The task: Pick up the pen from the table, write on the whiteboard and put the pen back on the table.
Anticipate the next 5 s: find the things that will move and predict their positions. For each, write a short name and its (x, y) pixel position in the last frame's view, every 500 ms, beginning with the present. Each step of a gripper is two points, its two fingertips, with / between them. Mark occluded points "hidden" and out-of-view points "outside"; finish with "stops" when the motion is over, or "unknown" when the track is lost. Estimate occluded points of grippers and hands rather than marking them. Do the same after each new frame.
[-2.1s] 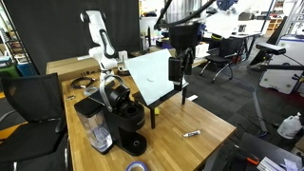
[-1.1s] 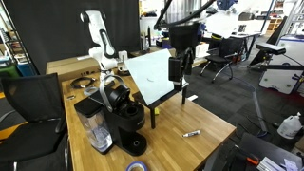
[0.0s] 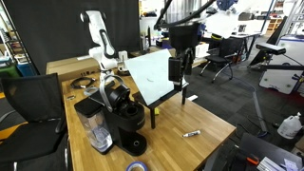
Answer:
gripper: (187, 75)/(178, 90) (187, 75)/(178, 90) (187, 75)/(178, 90) (187, 75)/(178, 90) (187, 75)/(178, 90) (187, 75)/(178, 90) (188, 75)/(179, 90) (193, 82)/(186, 95) (195, 88)/(191, 100) (195, 91)/(194, 101) (195, 93)/(196, 103)

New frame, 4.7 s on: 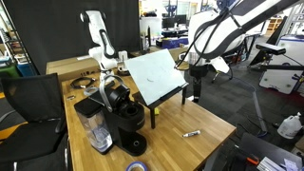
gripper: (196, 92)/(196, 102) (194, 94)/(195, 103) (194, 94)/(195, 103) (193, 102)/(199, 112) (193, 104)/(201, 114) (193, 106)/(200, 116) (193, 107)/(201, 117) (196, 118)/(205, 127) (194, 121)/(203, 131) (193, 124)/(202, 134) (192, 126)/(201, 136)

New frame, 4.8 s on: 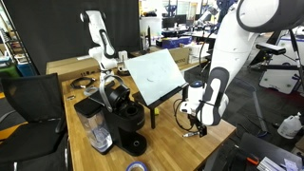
white marker pen: (191, 134) (191, 134) (191, 134) (191, 134) (192, 134) (192, 135) (192, 135) (193, 130) (193, 124) (190, 116) (188, 109)
gripper: (193, 125)/(201, 136) (192, 126)/(200, 137) (192, 127)/(200, 138) (194, 130)/(199, 137) (195, 133)/(197, 135) (194, 131)/(195, 134) (195, 133)/(196, 136) (198, 130)/(199, 133) (198, 124)/(198, 127) (195, 117)/(195, 119) (192, 110)/(191, 111)

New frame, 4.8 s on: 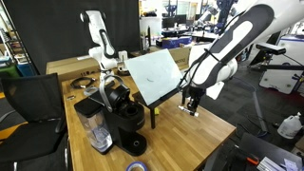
white marker pen: (189, 111) (187, 106) (186, 104) (186, 104) (186, 104) (182, 98) (178, 86) (174, 81) (169, 82) (165, 83) (162, 83)
gripper: (194, 113)/(192, 115) (191, 106)/(190, 108) (191, 106)/(189, 107) (191, 106)/(189, 107) (191, 106)/(189, 107) (188, 102)/(186, 103) (180, 88)/(178, 88) (177, 80)/(175, 80) (172, 80)/(170, 81) (168, 86)/(166, 86) (166, 86)/(164, 87)

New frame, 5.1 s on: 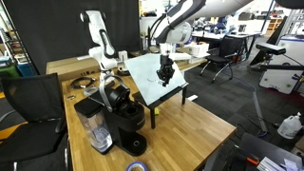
white marker pen: (162, 83) (164, 82) (163, 82) (163, 82) (163, 83) (168, 80) (172, 76) (172, 74) (173, 76) (173, 80) (168, 81)
gripper: (167, 86)/(164, 86) (168, 85)/(166, 86) (167, 84)/(165, 85) (166, 84)/(164, 85) (167, 85)/(165, 86) (172, 83)/(170, 83) (175, 79)/(173, 79) (175, 76)/(173, 76) (176, 78)/(174, 78) (177, 83)/(175, 83) (172, 83)/(170, 84)

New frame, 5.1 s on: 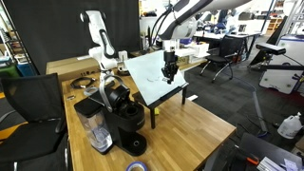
white marker pen: (167, 81) (166, 83) (166, 84) (167, 83) (170, 81) (173, 78) (174, 76) (176, 73) (178, 75) (180, 76) (182, 78)
gripper: (171, 83)/(169, 84) (170, 86)/(168, 86) (169, 86)/(167, 87) (170, 85)/(169, 86) (173, 83)/(172, 83) (176, 80)/(174, 81) (179, 78)/(177, 79) (179, 76)/(178, 76) (180, 76)/(178, 76) (187, 78)/(185, 79) (185, 80)/(183, 80)

